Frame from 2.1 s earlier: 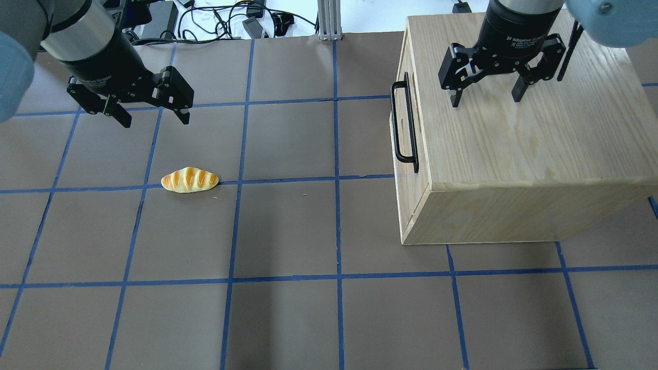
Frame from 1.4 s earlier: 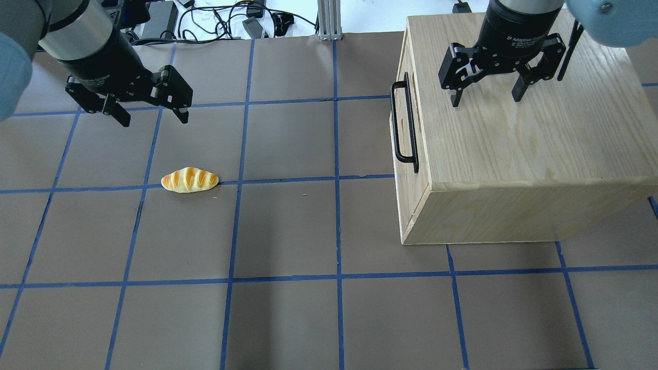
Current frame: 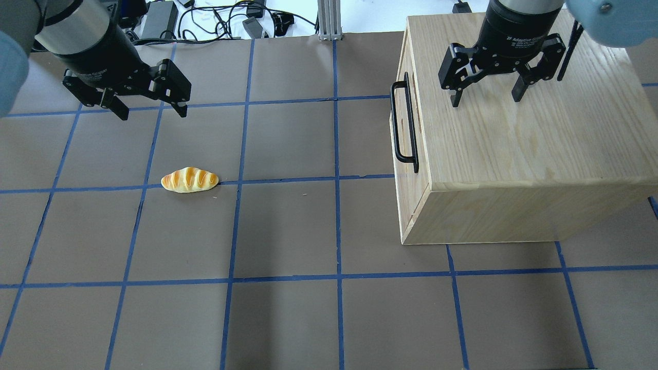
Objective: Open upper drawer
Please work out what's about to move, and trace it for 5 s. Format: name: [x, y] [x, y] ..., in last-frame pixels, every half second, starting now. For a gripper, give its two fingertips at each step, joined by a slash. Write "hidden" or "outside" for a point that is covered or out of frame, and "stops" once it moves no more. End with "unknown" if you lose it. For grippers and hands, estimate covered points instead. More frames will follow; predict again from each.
robot's left gripper: [130, 116]/[184, 113] [135, 115]/[188, 111] [163, 111]/[212, 99] [205, 102]/[251, 83] [253, 107]/[297, 87] [302, 116]/[346, 98] [337, 120]/[380, 104] [347, 125]/[390, 113] [350, 128]/[393, 116] [356, 130]/[399, 118] [356, 130]/[399, 119]

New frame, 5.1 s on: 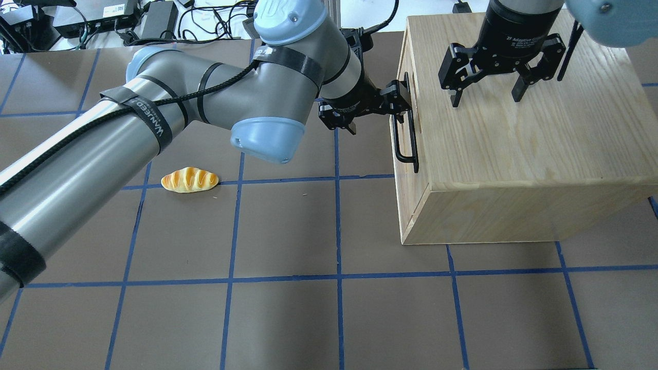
wooden upper drawer with black handle: [502, 119] [497, 119] [487, 119] [478, 120] [469, 120] [461, 120] [459, 120] [451, 120] stops
robot's left gripper: [356, 130]/[399, 119] [348, 127]/[390, 118] [339, 120]/[382, 113] [334, 118]/[377, 112] [320, 120]/[364, 114] [312, 122]/[356, 117] [309, 117]/[353, 113] [297, 114]/[341, 110] [290, 112]/[335, 108] [298, 114]/[342, 109] [301, 117]/[344, 111]

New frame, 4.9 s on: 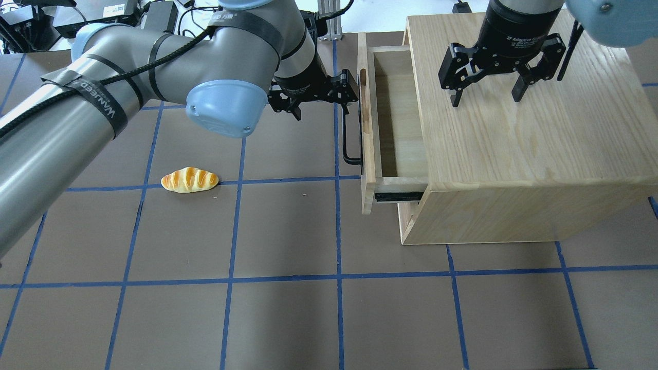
wooden upper drawer with black handle: [451, 120] [449, 120] [445, 120] [441, 120] [434, 121] [428, 121] stops
robot's left gripper: [301, 116]/[344, 110] [299, 117]/[343, 111] [295, 113]/[339, 109] [291, 111]/[335, 109] [284, 109]/[328, 107] [278, 105]/[322, 105] stops

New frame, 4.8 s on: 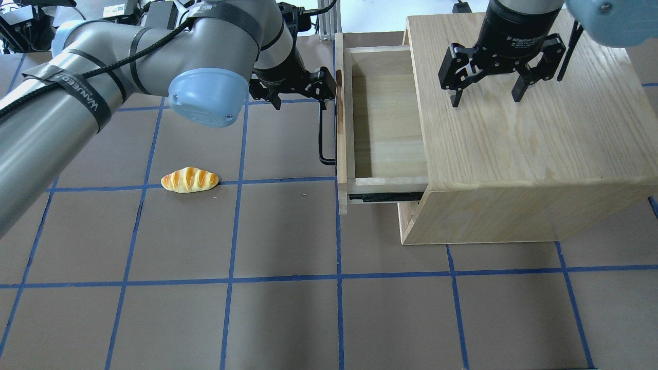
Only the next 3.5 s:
wooden upper drawer with black handle: [428, 121] [423, 121] [417, 121] stops
robot's left gripper: [280, 107]/[323, 106] [276, 105]/[319, 106] [270, 101]/[312, 104] [265, 97]/[308, 102] [244, 90]/[291, 93] [167, 99]/[220, 99] [123, 117]/[179, 117] [123, 122]/[180, 121]

